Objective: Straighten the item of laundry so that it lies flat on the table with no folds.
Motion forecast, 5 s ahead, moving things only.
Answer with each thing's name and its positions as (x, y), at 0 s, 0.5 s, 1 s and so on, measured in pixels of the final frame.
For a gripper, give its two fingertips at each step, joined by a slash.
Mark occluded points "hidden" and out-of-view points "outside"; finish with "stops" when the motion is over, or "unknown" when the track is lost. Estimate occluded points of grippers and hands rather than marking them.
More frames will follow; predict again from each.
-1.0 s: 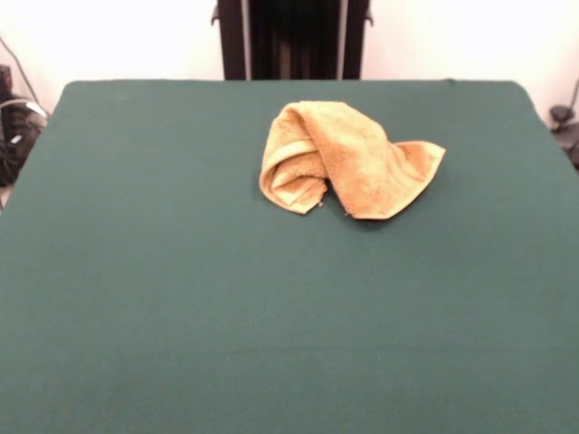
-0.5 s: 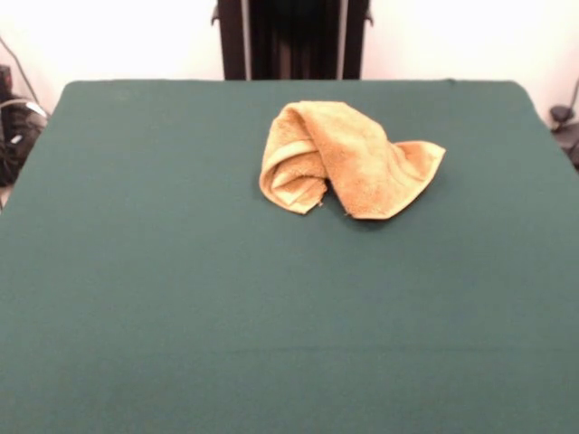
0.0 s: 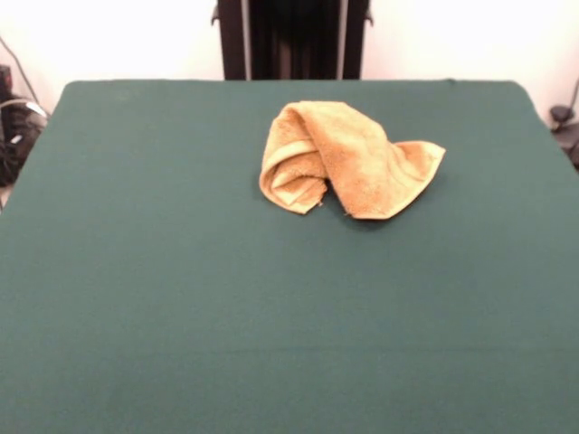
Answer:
gripper: outside outside outside (339, 45)/(293, 40) (307, 108)/(266, 102) (195, 156)/(153, 146) (196, 138)/(152, 128) (321, 109)/(269, 103) (442, 116)/(387, 114) (439, 142)/(386, 139) (425, 185)/(378, 181)

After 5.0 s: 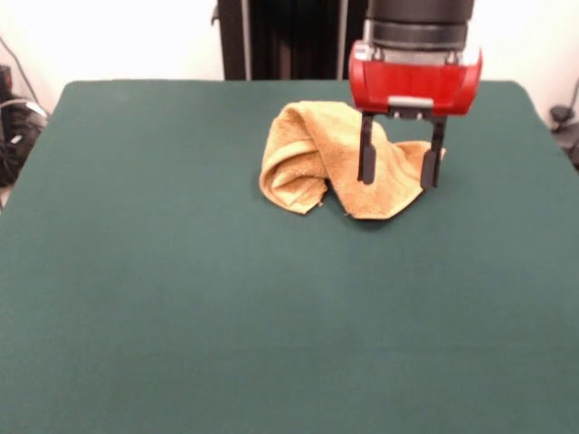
gripper: (425, 185)/(378, 181) (420, 196)/(374, 191) (447, 167)/(394, 165) (540, 115)/(472, 121) (558, 114)/(493, 120) (526, 138)/(468, 142) (475, 139)/(422, 140) (434, 138)/(385, 138) (461, 160)/(415, 160) (522, 178)/(474, 178) (458, 182)/(411, 180)

